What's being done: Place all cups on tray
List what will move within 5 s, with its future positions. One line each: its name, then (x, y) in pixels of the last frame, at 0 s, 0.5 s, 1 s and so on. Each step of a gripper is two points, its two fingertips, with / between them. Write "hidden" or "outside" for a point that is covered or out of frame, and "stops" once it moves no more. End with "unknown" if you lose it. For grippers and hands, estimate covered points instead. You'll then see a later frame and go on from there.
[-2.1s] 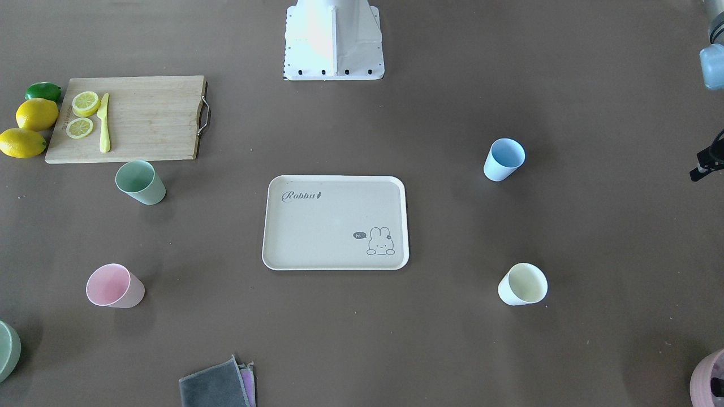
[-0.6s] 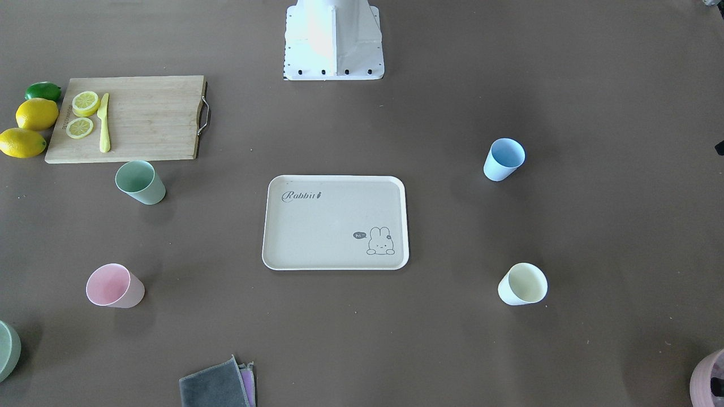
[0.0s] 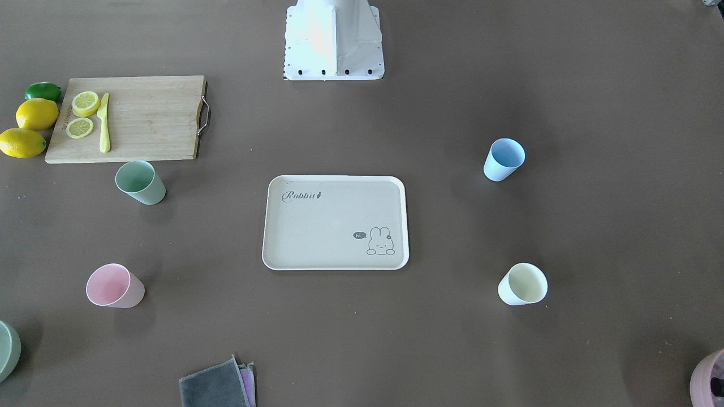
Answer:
green cup: (140, 182) (140, 182) (140, 182) (140, 182) (140, 182) (140, 182) (140, 182) (140, 182) (146, 182) (169, 184) (212, 189)
robot's left gripper: outside outside outside/(720, 127) outside/(707, 129) outside/(700, 136) outside/(702, 140) outside/(703, 141) outside/(703, 141) outside/(703, 142) (688, 172)/(646, 170) (588, 171)/(547, 166)
robot's right gripper: outside outside outside (37, 179)/outside (125, 184)/(84, 191) (140, 184)/(104, 189) (134, 183)/(103, 188) (128, 183)/(111, 185) (125, 183)/(124, 183) (152, 188)/(151, 188) (212, 196)/(211, 196)

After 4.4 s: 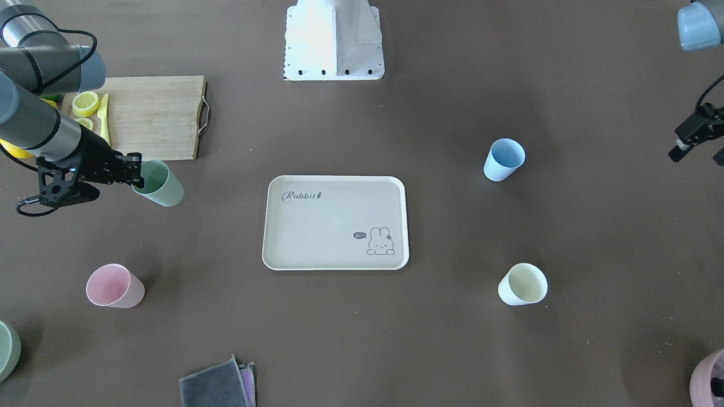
green cup: (157, 183) (201, 188) (244, 192) (269, 196) (274, 199) stops
blue cup: (503, 159) (503, 159) (503, 159) (503, 159) (503, 159) (496, 161) (463, 170) (430, 180) (399, 188) (382, 189) (366, 190)
robot's left gripper: (714, 163)/(672, 160) (611, 176)/(570, 172) (557, 164)/(516, 157) (550, 161)/(511, 155) (548, 162)/(511, 158) (534, 164)/(510, 162) (510, 161)/(509, 161) (468, 172)/(466, 172) (412, 186)/(411, 186) (380, 188)/(379, 188) (399, 190)/(376, 188)
robot's right gripper: (143, 185)/(141, 185) (196, 195)/(195, 195) (243, 196)/(242, 196) (261, 192)/(259, 192) (264, 195)/(239, 197) (240, 200)/(199, 203) (173, 228)/(130, 231) (99, 265)/(54, 266) (95, 275)/(49, 275) (107, 279)/(63, 279) (108, 280)/(85, 280)

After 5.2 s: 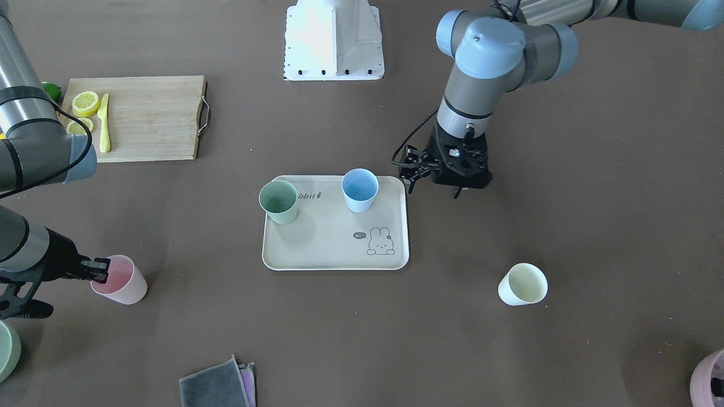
pink cup: (119, 279) (166, 276) (230, 255) (273, 235) (280, 234) (287, 232) stops
cream cup: (523, 284) (523, 284) (523, 284) (522, 284) (521, 284) (519, 284) (436, 256) (367, 234) stops
robot's left gripper: (449, 195)/(410, 191) (564, 236)/(516, 235) (585, 275)/(539, 276) (579, 290)/(535, 292) (558, 288)/(526, 289) (527, 287)/(526, 287) (438, 261)/(437, 261) (381, 234)/(379, 234) (431, 242)/(398, 239) (548, 240)/(503, 231) (668, 219)/(619, 209)
robot's right gripper: (107, 278)/(99, 278) (136, 278)/(134, 278) (223, 252)/(222, 252) (268, 228)/(265, 228) (285, 227)/(257, 226) (278, 232)/(236, 231) (216, 243)/(174, 243) (172, 247)/(129, 248) (152, 249)/(109, 249) (90, 254)/(45, 255) outside

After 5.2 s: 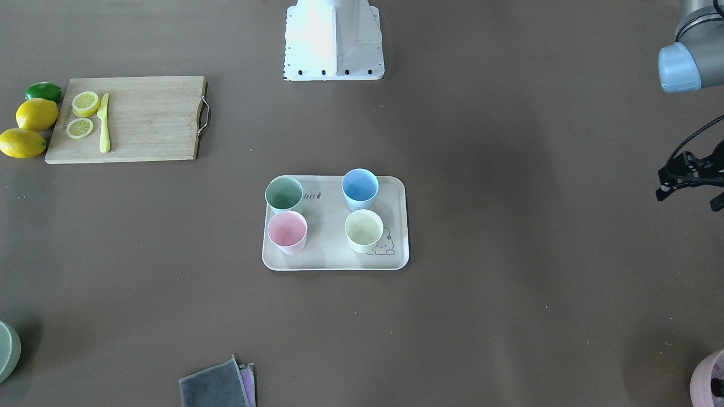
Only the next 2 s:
robot's left gripper: (707, 208)/(657, 198) outside/(687, 178) stops

